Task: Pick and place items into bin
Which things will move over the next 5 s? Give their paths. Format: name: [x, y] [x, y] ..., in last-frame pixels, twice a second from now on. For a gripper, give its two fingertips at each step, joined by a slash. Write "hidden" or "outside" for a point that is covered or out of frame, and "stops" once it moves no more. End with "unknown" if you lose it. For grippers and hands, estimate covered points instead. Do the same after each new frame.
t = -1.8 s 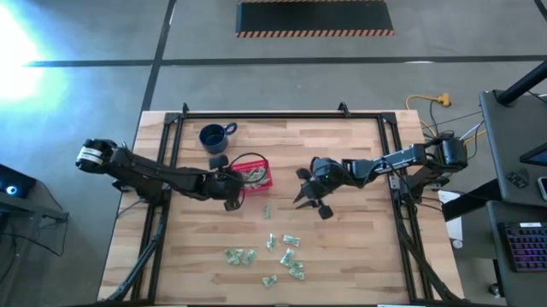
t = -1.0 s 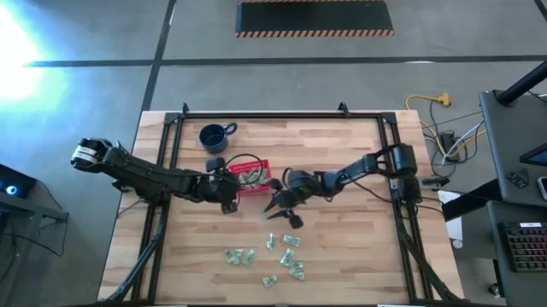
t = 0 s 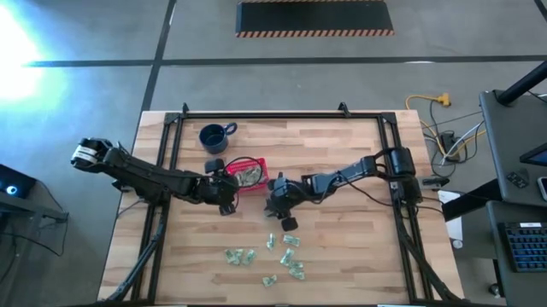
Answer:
robot's right gripper: [267, 216]/[266, 211] [262, 214]/[261, 209] [263, 210]/[262, 206] [269, 210]/[268, 206] [280, 208]/[279, 204] [281, 217]/[279, 212] [279, 216]/[278, 211] [278, 212]/[277, 207] [280, 212]/[278, 205] [279, 208]/[279, 208] [260, 185]/[260, 185]

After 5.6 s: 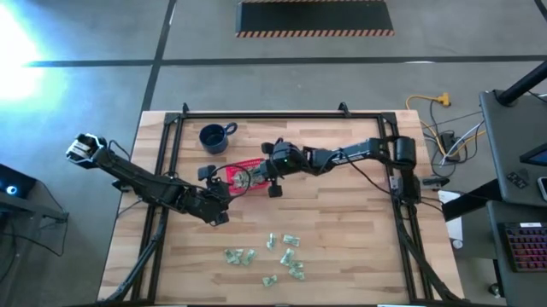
green wrapped candy: [230, 256] [230, 256] [230, 256] [230, 256] [230, 256] hidden hidden hidden [242, 171] stops
robot's left gripper: [233, 184]/[236, 194] [233, 184]/[236, 194] [234, 212]/[234, 221] [233, 242]/[231, 251] [231, 247]/[230, 256] [227, 243]/[227, 244] [237, 197]/[237, 198] [234, 166]/[234, 166] [238, 162]/[238, 162] [238, 162]/[240, 166] [240, 163]/[244, 172]
robot's right gripper: [252, 175]/[252, 175] [250, 177]/[249, 171] [272, 201]/[268, 192] [290, 215]/[286, 208] [291, 216]/[287, 210] [290, 216]/[287, 210] [288, 215]/[285, 210] [288, 215]/[286, 210] [287, 215]/[285, 211] [287, 215]/[285, 211] [297, 237]/[294, 232]

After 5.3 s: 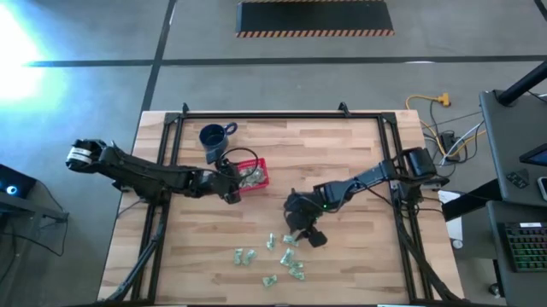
green wrapped candy: [291, 240] [291, 240] [289, 239] hidden hidden hidden [246, 165] [247, 168] stops
robot's left gripper: [240, 164]/[244, 173] [240, 165]/[244, 174] [240, 165]/[244, 174] [240, 165]/[244, 175] [241, 177]/[243, 187] [236, 216]/[235, 227] [235, 229]/[233, 240] [233, 231]/[232, 242] [239, 243]/[237, 254] [241, 248]/[240, 259] [239, 253]/[238, 255]
robot's right gripper: [295, 241]/[291, 235] [295, 245]/[289, 236] [294, 241]/[289, 232] [291, 234]/[291, 233] [276, 191]/[276, 191] [263, 166]/[263, 166] [252, 162]/[252, 162] [253, 167]/[252, 160] [274, 197]/[270, 190] [283, 213]/[279, 207] [286, 216]/[282, 211]

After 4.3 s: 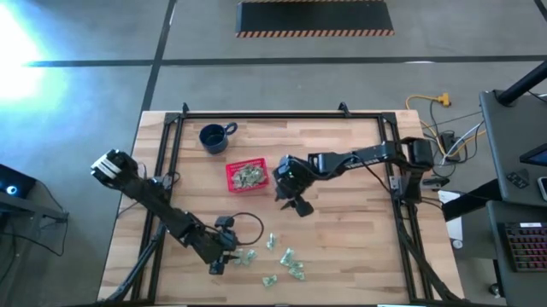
green wrapped candy: [238, 257] [238, 257] [237, 252] [238, 214] [243, 174] [249, 169] stops
green wrapped candy: [271, 241] [271, 241] [271, 241] [271, 241] [271, 241] [271, 241] [271, 241] [271, 241] [270, 240] [269, 239] [260, 203]
robot's left gripper: [241, 246]/[239, 257] [240, 251]/[239, 258] [238, 250]/[238, 250] [238, 206]/[238, 206] [238, 168]/[238, 168] [239, 162]/[241, 166] [244, 169]/[246, 178] [240, 183]/[242, 193] [237, 191]/[237, 201] [237, 192]/[237, 202] [234, 200]/[234, 210]
robot's right gripper: [281, 209]/[276, 202] [284, 215]/[281, 210] [288, 217]/[285, 212] [287, 216]/[284, 211] [292, 225]/[289, 220] [296, 232]/[293, 227] [285, 244]/[281, 239] [275, 248]/[271, 242] [273, 243]/[269, 238] [270, 237]/[270, 237] [256, 190]/[256, 190]

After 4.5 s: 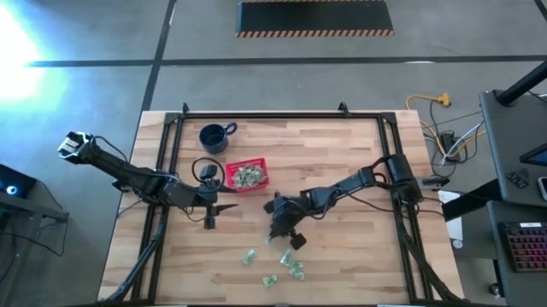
green wrapped candy: [269, 239] [260, 203] [250, 166] [246, 172] stops
green wrapped candy: [249, 257] [249, 257] [249, 257] [249, 257] [249, 257] [249, 257] [249, 257] [249, 257] [250, 251] [241, 197] [243, 176]
robot's left gripper: [237, 192]/[237, 202] [234, 200]/[234, 210] [234, 213]/[234, 223] [235, 218]/[234, 228] [242, 232]/[242, 241] [247, 238]/[246, 248] [253, 247]/[251, 257] [253, 250]/[252, 257] [253, 249]/[253, 249] [245, 194]/[245, 194] [237, 168]/[237, 168]
robot's right gripper: [270, 237]/[270, 237] [256, 190]/[256, 190] [254, 165]/[254, 165] [250, 173]/[249, 167] [265, 195]/[261, 188] [281, 212]/[277, 205] [295, 217]/[291, 210] [300, 211]/[297, 204] stops

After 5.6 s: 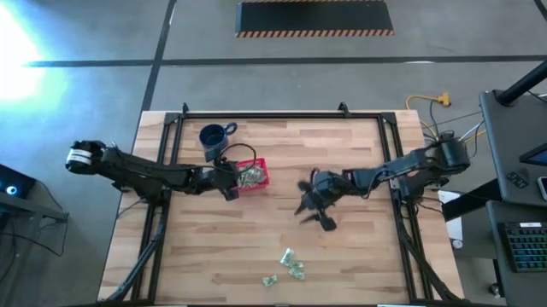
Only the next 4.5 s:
green wrapped candy: [287, 257] [287, 255] [286, 254] [281, 242] [262, 191] [252, 163] [251, 169] stops
robot's left gripper: [237, 162]/[241, 171] [242, 175]/[244, 186] [241, 182]/[243, 192] [241, 183]/[243, 194] [238, 201]/[239, 212] [236, 211]/[236, 222] [237, 216]/[237, 227] [256, 245]/[252, 256] [270, 267]/[266, 278] [273, 270]/[269, 281]
robot's right gripper: [300, 223]/[296, 215] [294, 254]/[288, 247] [289, 256]/[285, 250] [287, 246]/[287, 246] [265, 184]/[265, 184] [257, 161]/[257, 161] [255, 169]/[254, 163] [280, 198]/[275, 190] [303, 208]/[300, 201] [313, 212]/[310, 205]

